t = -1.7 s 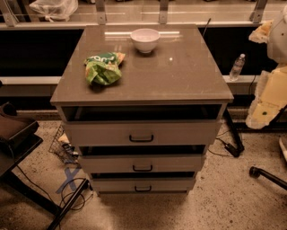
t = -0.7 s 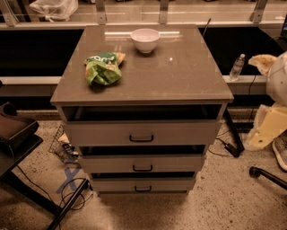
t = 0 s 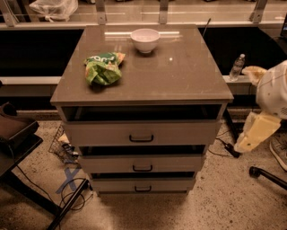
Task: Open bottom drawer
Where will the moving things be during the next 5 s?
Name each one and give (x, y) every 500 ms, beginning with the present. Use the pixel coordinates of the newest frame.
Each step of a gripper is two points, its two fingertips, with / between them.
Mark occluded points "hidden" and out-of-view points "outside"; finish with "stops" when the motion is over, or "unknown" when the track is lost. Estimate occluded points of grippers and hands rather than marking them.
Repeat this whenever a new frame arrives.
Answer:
robot gripper: (243, 71)/(238, 150) (231, 99)/(225, 167) (224, 118)/(216, 179) (218, 130)/(210, 187) (215, 141)/(207, 194) (210, 154)/(202, 202) (204, 162)/(198, 207) (196, 168)/(192, 211) (189, 173)/(186, 212) (184, 175)/(181, 211) (181, 174)/(176, 208)

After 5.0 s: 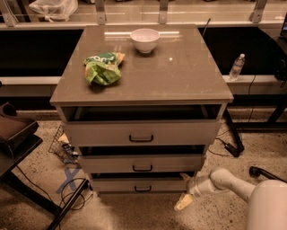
robot gripper: (181, 174)/(176, 208) (179, 176)/(174, 210) (178, 177)/(172, 212) (177, 174)/(171, 211) (175, 173)/(169, 210) (173, 172)/(166, 208) (171, 172)/(164, 208) (169, 173)/(162, 206) (166, 176)/(161, 197) (165, 177)/(163, 191) (165, 178)/(163, 191)

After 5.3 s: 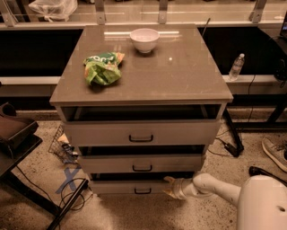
gray drawer with black handle: (143, 185) (143, 187) (143, 189) (143, 188) (143, 187) (143, 187) (143, 187) (143, 190) (143, 194) stops
robot gripper: (164, 178)/(163, 191) (163, 183)/(162, 191) (161, 188)/(161, 191) (163, 184)/(161, 196) (168, 173)/(161, 210) (167, 174)/(161, 209) (164, 177)/(158, 205) (165, 189)/(163, 202) (166, 198)/(165, 207) (166, 198)/(165, 207) (167, 202)/(165, 210)

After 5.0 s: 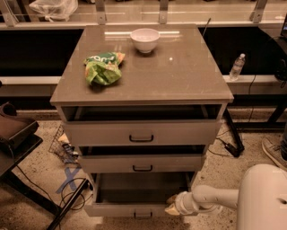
robot gripper: (167, 202)/(165, 210) (167, 205)/(166, 213) (169, 208)/(168, 217) (169, 210)/(167, 219) (169, 211)/(167, 219) (171, 207)/(166, 223) (174, 202)/(165, 228) (176, 196)/(168, 228) (175, 196)/(165, 228) (171, 196)/(167, 209) (171, 197)/(170, 201)

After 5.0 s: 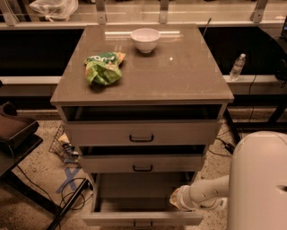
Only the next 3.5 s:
gray drawer with black handle: (143, 201) (143, 201) (143, 201) (143, 201) (143, 201) (143, 202) (143, 208) (143, 208)
robot gripper: (171, 197)/(170, 201) (168, 199)/(167, 202) (165, 200)/(165, 204) (164, 201)/(163, 205) (165, 202)/(164, 205) (166, 205)/(165, 208) (167, 212)/(166, 215) (167, 212)/(166, 215)

